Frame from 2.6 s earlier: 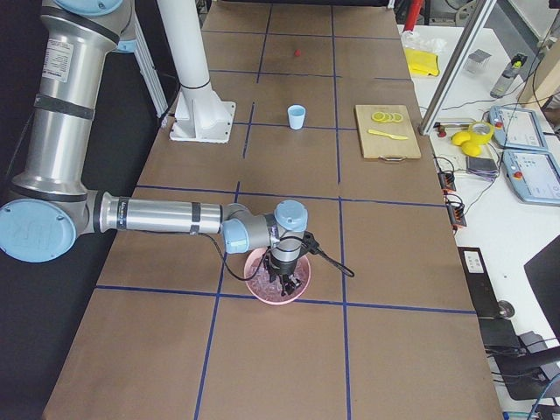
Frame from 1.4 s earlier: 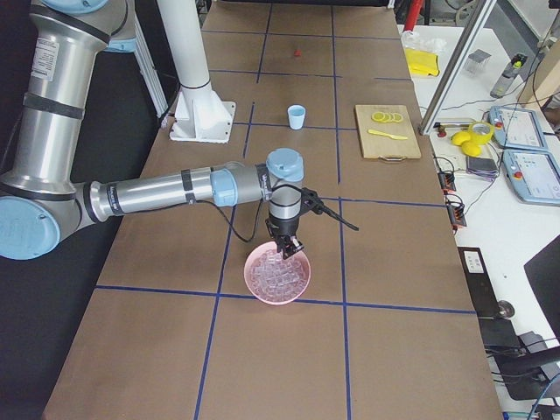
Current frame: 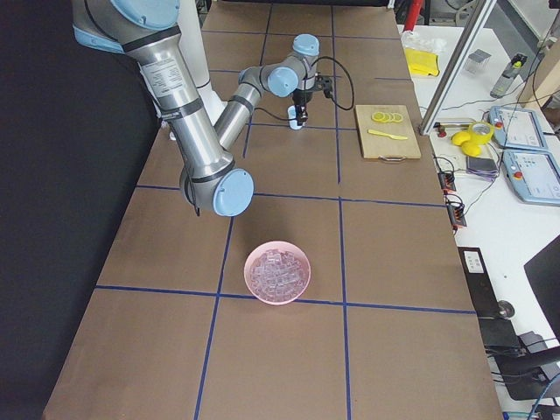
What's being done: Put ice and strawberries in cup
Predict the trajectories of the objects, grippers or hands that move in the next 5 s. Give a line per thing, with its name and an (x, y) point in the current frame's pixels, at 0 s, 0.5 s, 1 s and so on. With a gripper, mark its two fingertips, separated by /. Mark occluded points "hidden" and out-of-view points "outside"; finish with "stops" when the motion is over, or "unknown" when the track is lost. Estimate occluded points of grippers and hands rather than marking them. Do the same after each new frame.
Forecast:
clear ice cube: (300, 123) (293, 109) (293, 109) (293, 111) hidden hidden hidden hidden hidden hidden hidden
robot's left gripper: outside outside outside outside outside outside/(316, 4) (309, 14)/(309, 22) (301, 34)/(302, 43) (297, 43)/(298, 52) stops
robot's right gripper: (298, 121)/(299, 125) (291, 106)/(291, 110) (291, 105)/(291, 109) (291, 106)/(292, 110) (293, 95)/(294, 107) (300, 99)/(301, 114) (307, 117)/(310, 133) (314, 137)/(320, 154) (314, 153)/(321, 172) stops

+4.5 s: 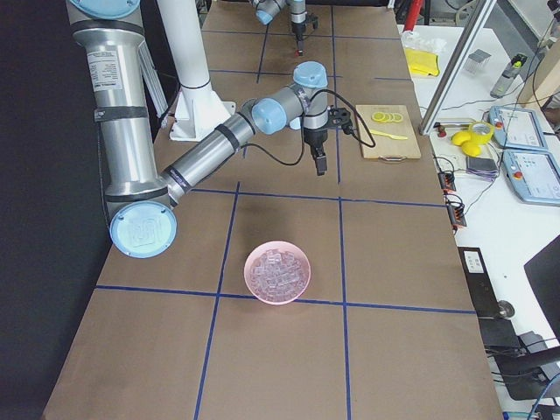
red strawberry: (297, 53) (297, 53) (297, 53) (297, 53) (297, 49) (297, 45) (297, 48) (299, 59) (301, 70) (299, 84) (297, 98)
robot's left gripper: (299, 46)/(300, 55) (299, 47)/(300, 55) (298, 47)/(299, 55) (298, 48)/(299, 55) (298, 51)/(298, 54) (297, 48)/(297, 51) (301, 40)/(302, 43) (302, 48)/(304, 52) (301, 70)/(303, 73) (303, 94)/(305, 98) (297, 102)/(298, 106)
robot's right gripper: (314, 155)/(321, 174) (315, 154)/(321, 174) (314, 154)/(321, 174) (314, 154)/(321, 173) (314, 154)/(321, 173) (314, 153)/(321, 173) (314, 165)/(321, 186) (315, 203)/(323, 228) (314, 241)/(320, 271) (312, 251)/(317, 282) (311, 251)/(317, 283)

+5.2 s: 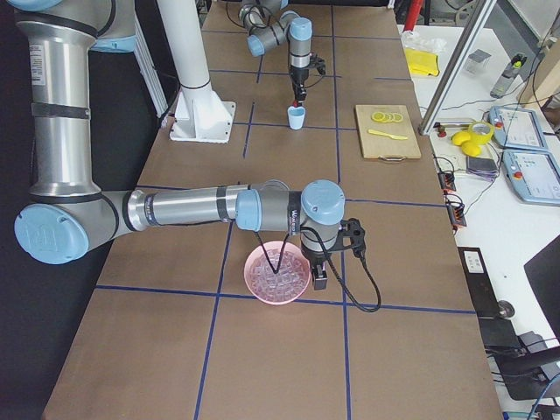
robot's left gripper: (295, 103)/(296, 107) (293, 102)/(296, 109) (295, 94)/(300, 105) (307, 76)/(311, 87) (319, 50)/(320, 61) (331, 24)/(330, 36) (331, 1)/(328, 11) outside/(319, 2) outside/(316, 1) stops
robot's right gripper: (311, 251)/(317, 283) (312, 251)/(317, 282) (315, 248)/(321, 279) (310, 257)/(314, 289) (307, 264)/(310, 296) stops

